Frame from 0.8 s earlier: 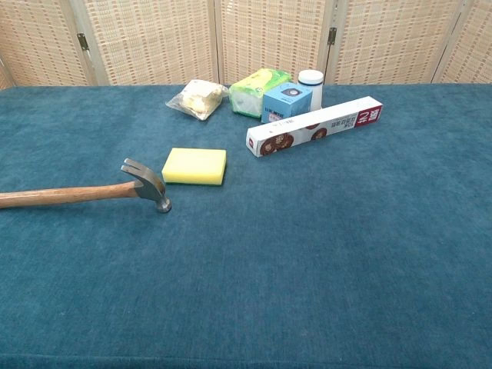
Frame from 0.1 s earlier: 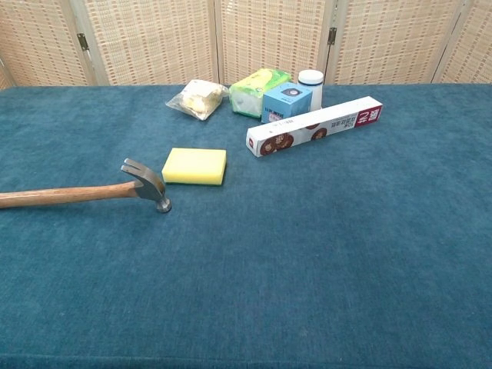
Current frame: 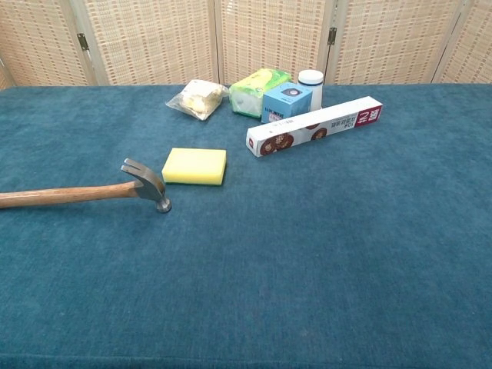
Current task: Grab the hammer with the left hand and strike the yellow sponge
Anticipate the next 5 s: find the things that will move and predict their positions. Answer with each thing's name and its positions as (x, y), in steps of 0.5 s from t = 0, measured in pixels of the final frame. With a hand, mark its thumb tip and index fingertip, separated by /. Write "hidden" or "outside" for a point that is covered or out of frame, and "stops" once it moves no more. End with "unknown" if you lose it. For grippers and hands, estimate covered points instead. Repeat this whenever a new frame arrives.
claw hammer with wooden handle: (86, 193) (86, 193) (86, 193) (86, 193) (86, 193) (86, 193) (86, 192) (84, 183) (83, 150) (94, 118) (113, 124)
left robot hand: outside (2, 184)/(38, 121) (61, 201)/(89, 153) (95, 210)/(116, 177) (103, 207)/(119, 186) (103, 201)/(118, 187) (102, 198)/(115, 187) (101, 190)/(113, 179) (101, 160)/(112, 153) (116, 128)/(127, 124) (140, 136)/(149, 131)

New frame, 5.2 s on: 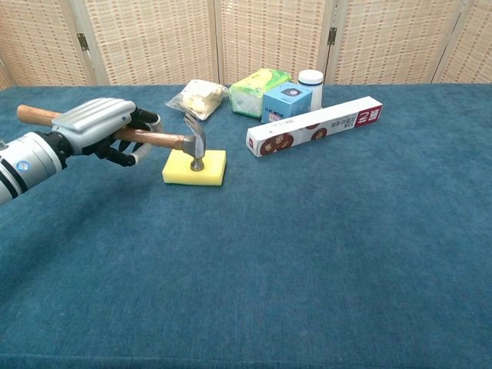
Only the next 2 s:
claw hammer with wooden handle: (120, 134) (115, 124) (111, 133) (97, 129) (97, 179)
left robot hand: (149, 146)/(158, 141) (144, 134)/(152, 131) (141, 145)/(149, 141) (124, 141)/(135, 137) (120, 193)/(134, 188)

